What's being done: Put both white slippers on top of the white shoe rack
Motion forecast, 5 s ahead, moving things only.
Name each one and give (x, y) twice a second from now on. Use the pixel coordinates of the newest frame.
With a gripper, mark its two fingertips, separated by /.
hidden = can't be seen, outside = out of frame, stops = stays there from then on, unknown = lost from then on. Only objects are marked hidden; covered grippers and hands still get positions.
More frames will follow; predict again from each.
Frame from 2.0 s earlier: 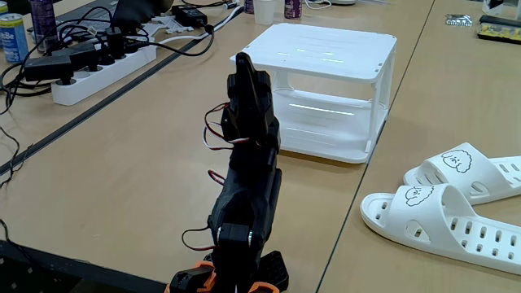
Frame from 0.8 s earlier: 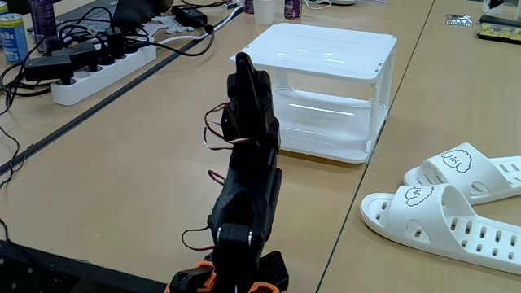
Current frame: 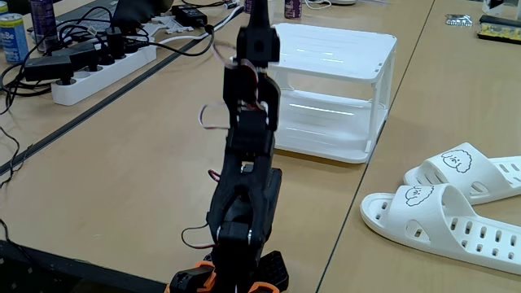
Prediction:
white slipper: (472, 175) (472, 175) (472, 175) (472, 175) (472, 175) (472, 175) (472, 175) (476, 148) (482, 104) (474, 65) (408, 51)
gripper: outside outside (492, 3)/(492, 4) (448, 105)/(440, 119) (414, 136)/(406, 149) (433, 151)/(425, 163) (454, 154)/(446, 167) (461, 157)/(460, 159) (495, 120)/(493, 122) (446, 25)/(445, 27) outside

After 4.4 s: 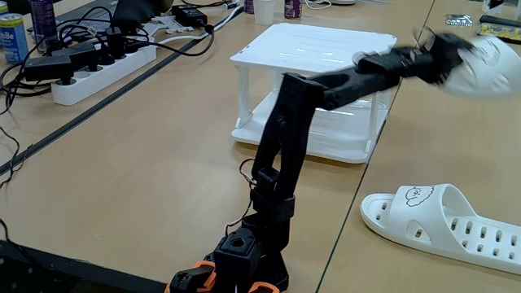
white slipper: (487, 68) (421, 54) (355, 39) (289, 24) (288, 30) (287, 33) stops
white slipper: (446, 226) (446, 226) (446, 226) (446, 226) (446, 226) (446, 226) (446, 226) (446, 226) (446, 226) (458, 235) (474, 245)
gripper: (469, 42)/(467, 44) outside outside (280, 12)/(279, 14) (279, 19)/(279, 21) (279, 17)/(275, 33) (308, 21)/(302, 39) (415, 87)/(405, 104) (407, 140)/(396, 156) (430, 168)/(419, 184) (452, 194)/(440, 209)

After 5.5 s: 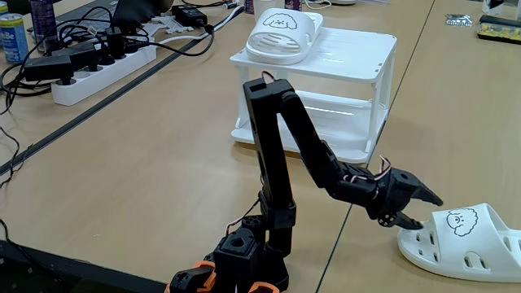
white slipper: (475, 245) (475, 245) (482, 226) (486, 189) (480, 75) (427, 18) (370, 15) (359, 24) (348, 32) (345, 37) (347, 42)
gripper: (445, 207)/(432, 222) (464, 215)/(450, 229) (474, 216)/(465, 226) (494, 153)/(493, 155) (466, 47)/(465, 50) outside outside (339, 13)/(338, 15) (337, 18)/(336, 20) (336, 20)/(333, 29) (353, 22)/(348, 36)

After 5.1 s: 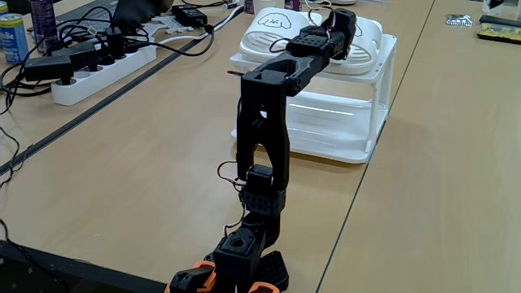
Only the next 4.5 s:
gripper: (356, 22)/(351, 36) (353, 22)/(349, 36) (342, 23)/(338, 37) (341, 26)/(336, 40) (351, 17)/(350, 21) (326, 23)/(326, 24) (270, 10)/(271, 10) (232, 52)/(232, 50) stops

